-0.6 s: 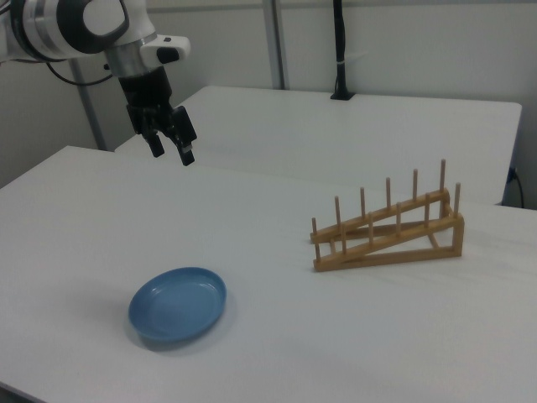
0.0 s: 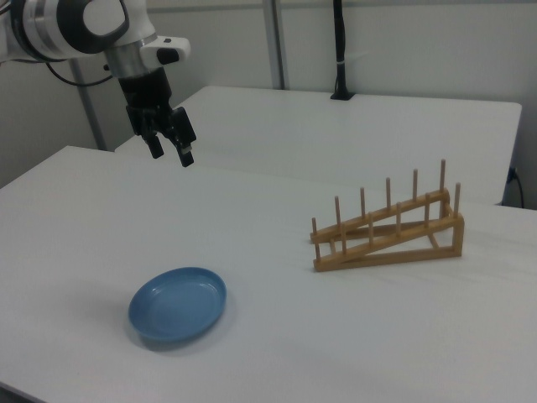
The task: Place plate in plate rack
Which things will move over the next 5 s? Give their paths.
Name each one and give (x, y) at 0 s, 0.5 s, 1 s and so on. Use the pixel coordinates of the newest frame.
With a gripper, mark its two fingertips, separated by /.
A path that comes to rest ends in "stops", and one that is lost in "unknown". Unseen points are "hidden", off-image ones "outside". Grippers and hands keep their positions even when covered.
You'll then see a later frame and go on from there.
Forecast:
blue plate: (177, 305) (177, 305) (177, 305) (177, 305) (193, 281) (214, 250) (236, 218) (300, 180) (337, 165) (351, 163) (359, 170)
gripper: (188, 165)/(161, 158) (197, 172)/(163, 168) (237, 248)/(196, 248) (233, 308)/(214, 307) (229, 317)/(220, 316) (241, 283)/(238, 283) (272, 211)/(270, 211) (339, 155)/(337, 155) (374, 141)/(372, 141) (383, 140)/(382, 140) (370, 162)/(368, 162)

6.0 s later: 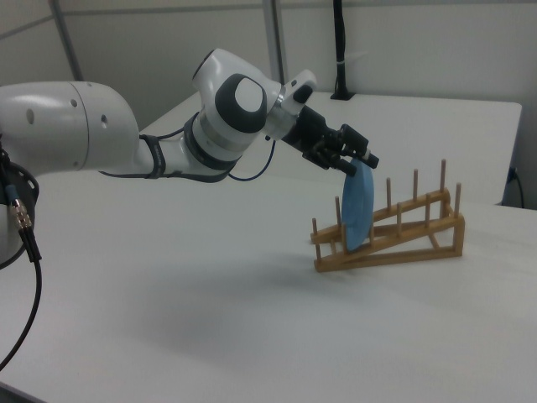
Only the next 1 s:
gripper: (376, 164)/(356, 172) (324, 143)/(299, 141) (224, 157)/(192, 151)

